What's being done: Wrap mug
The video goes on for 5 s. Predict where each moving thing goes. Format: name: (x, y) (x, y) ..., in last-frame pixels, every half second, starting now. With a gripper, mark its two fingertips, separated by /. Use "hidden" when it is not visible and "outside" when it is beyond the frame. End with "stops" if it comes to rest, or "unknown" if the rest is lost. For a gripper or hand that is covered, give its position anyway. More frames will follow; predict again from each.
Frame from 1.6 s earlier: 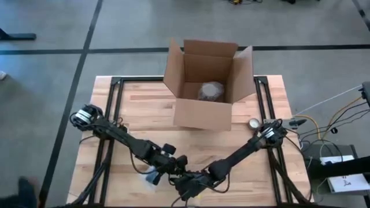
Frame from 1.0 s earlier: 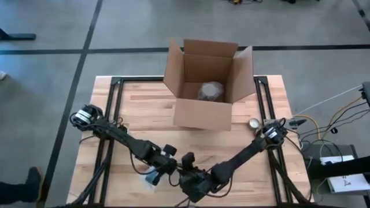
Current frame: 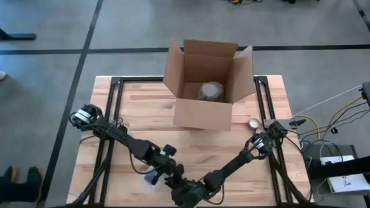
bubble wrap sheet: (157, 172) (157, 172) (157, 171) (156, 169) (154, 167) (153, 166) (153, 164) (151, 161) stops
white mug: (164, 157) (164, 157) (164, 157) (164, 157) (164, 156) (163, 156) (162, 154) (159, 151) (157, 150) hidden hidden
left gripper: (179, 172)/(177, 176) (179, 172)/(177, 176) (178, 171)/(176, 174) (171, 166)/(169, 169) (164, 160)/(162, 163) (159, 157)/(158, 159) (162, 159)/(160, 162) (163, 150)/(162, 153) (163, 143)/(162, 145) stops
right gripper: (165, 178)/(164, 184) (166, 176)/(165, 181) (167, 175)/(166, 179) (166, 174)/(165, 178) (165, 173)/(164, 176) (163, 171)/(163, 174) (161, 166)/(161, 170) (156, 158)/(157, 161) (154, 153)/(154, 156) stops

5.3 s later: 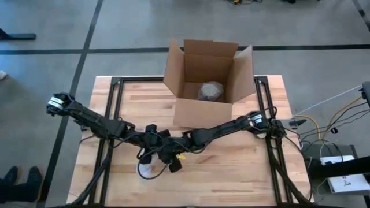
bubble wrap sheet: (151, 159) (151, 160) (151, 160) (151, 160) (151, 160) (151, 160) (153, 160) (155, 160) (158, 160) stops
left gripper: (164, 146)/(163, 148) (164, 145)/(163, 147) (164, 144)/(163, 147) (164, 144)/(163, 146) (163, 143)/(162, 146) (163, 144)/(162, 146) (162, 143)/(160, 147) (156, 141)/(154, 147) (146, 140)/(142, 148) (140, 147)/(137, 156) (143, 148)/(142, 156)
right gripper: (152, 151)/(153, 154) (153, 151)/(153, 153) (153, 152)/(154, 154) (153, 151)/(153, 153) (154, 148)/(154, 151) (155, 148)/(155, 150) (157, 147)/(157, 150) stops

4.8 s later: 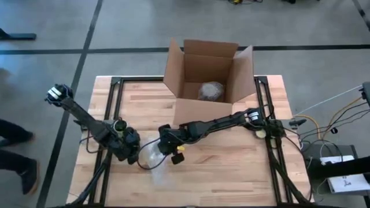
bubble wrap sheet: (158, 161) (161, 159) (170, 160) (172, 160) (173, 159) (174, 159) stops
white mug: (156, 150) (158, 150) (162, 151) hidden (166, 153) stops
left gripper: (140, 148)/(138, 157) (148, 147)/(148, 154) (157, 150)/(158, 155) (163, 151)/(163, 156) (164, 151)/(164, 154) (164, 150)/(164, 152) (163, 148)/(163, 150) (162, 145)/(163, 148) (164, 145)/(165, 147) stops

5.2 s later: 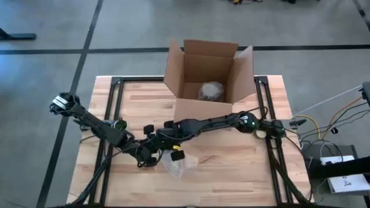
bubble wrap sheet: (177, 158) (177, 158) (177, 158) (176, 157) (174, 157) (172, 156) (170, 156) (169, 157) (169, 154) (168, 152) (168, 150)
left gripper: (165, 144)/(166, 146) (165, 143)/(165, 146) (164, 142)/(165, 145) (167, 142)/(168, 145) (168, 142)/(168, 145) (168, 141)/(168, 144) (168, 142)/(168, 144) (168, 145)/(168, 147) (168, 146)/(168, 148) (164, 150)/(163, 153) (160, 154)/(158, 157)
right gripper: (157, 142)/(159, 148) (157, 141)/(159, 147) (158, 140)/(160, 147) (172, 138)/(175, 147) (179, 147)/(180, 157) (184, 159)/(183, 170) (187, 169)/(184, 180) (178, 161)/(175, 173) (171, 154)/(170, 163) (169, 151)/(168, 158) (166, 148)/(166, 153)

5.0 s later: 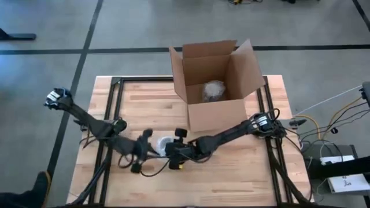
bubble wrap sheet: (168, 150) (168, 149) (168, 149) (168, 148) (168, 149) (170, 151) (175, 154) (176, 157) (177, 157) (176, 152) (175, 148)
white mug: (166, 147) (166, 147) (166, 147) (166, 147) (167, 148) (170, 150) (174, 153) (175, 155) (176, 156) hidden hidden
left gripper: (160, 154)/(158, 157) (162, 150)/(161, 153) (165, 146)/(165, 149) (165, 145)/(165, 148) (156, 143)/(156, 146) (162, 145)/(162, 147) (174, 147)/(174, 149) (169, 145)/(169, 147) (165, 143)/(165, 145) stops

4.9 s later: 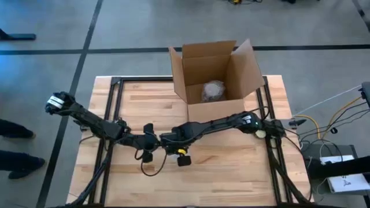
bubble wrap sheet: (175, 148) (175, 148) (175, 147) (175, 147) (174, 147) (174, 152) (174, 158) (175, 160) (176, 157) stops
right gripper: (166, 144)/(167, 148) (166, 144)/(167, 147) (166, 143)/(167, 147) (165, 143)/(166, 146) (163, 144)/(164, 147) (164, 150)/(166, 153) (167, 151)/(168, 154) (166, 155)/(168, 158) (167, 157)/(168, 160) stops

